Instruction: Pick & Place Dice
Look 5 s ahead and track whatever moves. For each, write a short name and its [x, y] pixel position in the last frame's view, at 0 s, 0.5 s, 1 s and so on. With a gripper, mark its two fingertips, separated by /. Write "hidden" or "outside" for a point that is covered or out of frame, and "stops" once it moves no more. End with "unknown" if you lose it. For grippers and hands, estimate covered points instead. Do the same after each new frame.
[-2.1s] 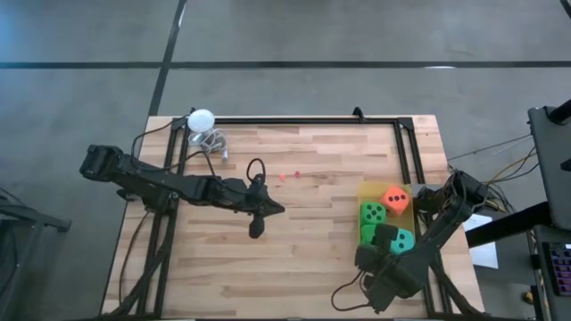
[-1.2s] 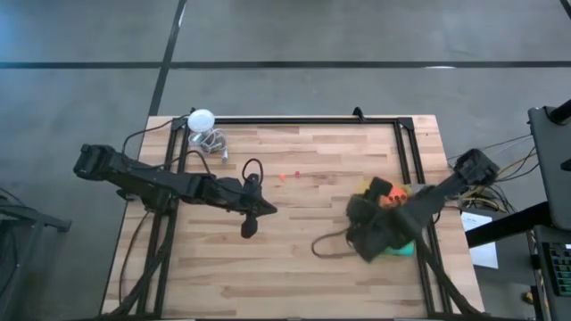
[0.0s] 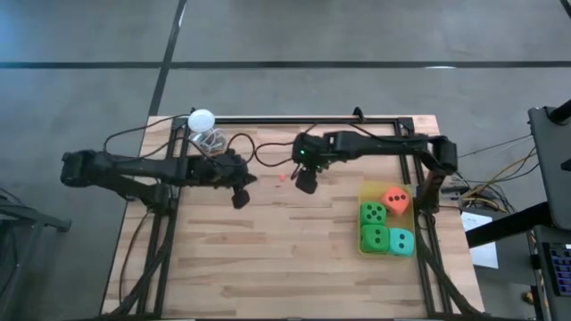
robot's left gripper: [257, 178]/[257, 179] [260, 187]/[260, 188] [268, 182]/[268, 183] stops

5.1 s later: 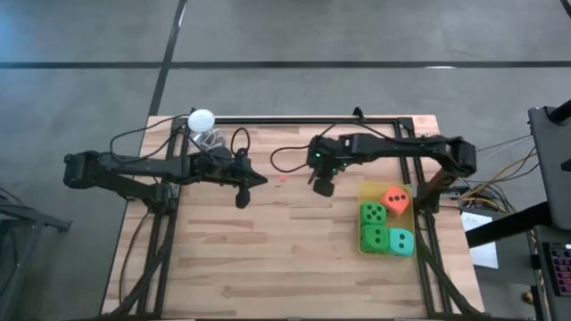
robot's right gripper: [314, 175]/[315, 173] [350, 181]/[351, 179] [371, 195]/[372, 193] [374, 198]/[375, 197] [373, 198]/[374, 197] [371, 200]/[376, 192] [370, 200]/[377, 190] [368, 203]/[375, 194] stops

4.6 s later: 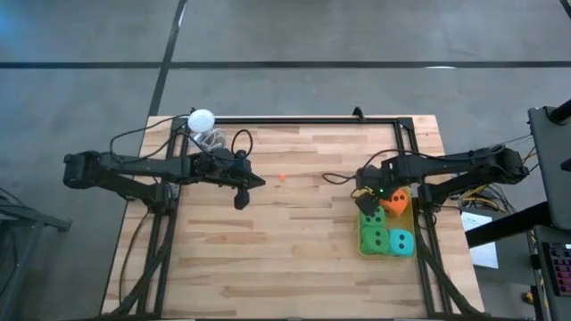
robot's left gripper: [265, 182]/[265, 184] [265, 182]/[265, 184] [265, 182]/[265, 184] [265, 181]/[266, 182] [263, 168]/[263, 170] [277, 168]/[277, 168] [271, 168]/[272, 169] [273, 171]/[274, 172] [276, 173]/[276, 173] [277, 176]/[278, 176] [285, 178]/[286, 178]
robot's right gripper: [370, 204]/[378, 197] [367, 204]/[376, 197] [370, 195]/[379, 187] [327, 184]/[330, 171] [321, 181]/[324, 168] [328, 179]/[332, 166] [328, 180]/[331, 168] stops

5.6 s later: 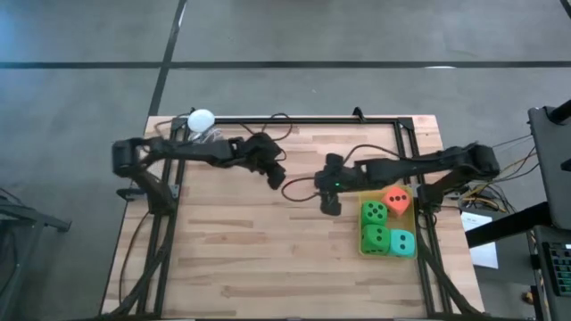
robot's left gripper: [285, 171]/[286, 172] [259, 170]/[260, 171] [257, 170]/[257, 171] [257, 170]/[257, 171] [257, 170]/[257, 171] [257, 170]/[257, 171] [257, 170]/[257, 171] [256, 170]/[257, 171] [256, 171]/[256, 172] [260, 169]/[261, 170] [270, 170]/[271, 171]
robot's right gripper: [316, 191]/[317, 179] [294, 191]/[295, 179] [287, 189]/[288, 177] [288, 185]/[289, 175] [290, 185]/[290, 176] [290, 181]/[290, 179] [293, 183]/[294, 181] [311, 185]/[311, 184] [350, 187]/[351, 186] [377, 195]/[378, 194] [378, 197]/[379, 196]

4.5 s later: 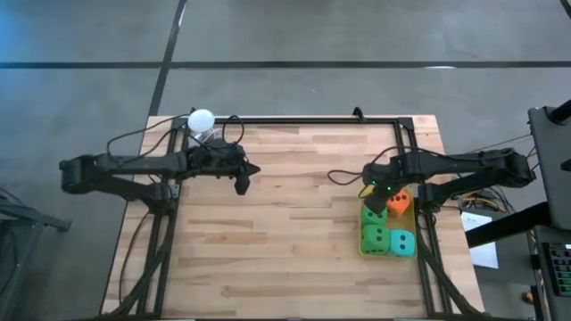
robot's left gripper: [260, 169]/[260, 170] [270, 170]/[271, 171] [270, 171]/[270, 172] [270, 171]/[270, 172] [265, 164]/[265, 166] [233, 176]/[233, 177] [240, 183]/[240, 184] [243, 179]/[243, 180] [246, 182]/[246, 183] [244, 186]/[244, 187] [243, 186]/[243, 188]
robot's right gripper: [376, 195]/[377, 193] [378, 197]/[379, 196] [377, 199]/[381, 194] [375, 196]/[381, 189] [372, 178]/[376, 171] [376, 184]/[376, 177] [374, 185]/[373, 178] [372, 183]/[371, 178] [368, 183]/[368, 178] [362, 187]/[361, 182] [359, 191]/[359, 186]

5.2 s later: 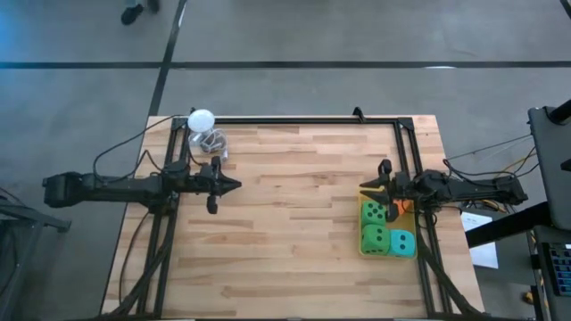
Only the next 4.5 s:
robot's left gripper: [242, 185]/[242, 186] [235, 183]/[235, 185] [229, 179]/[229, 180] stops

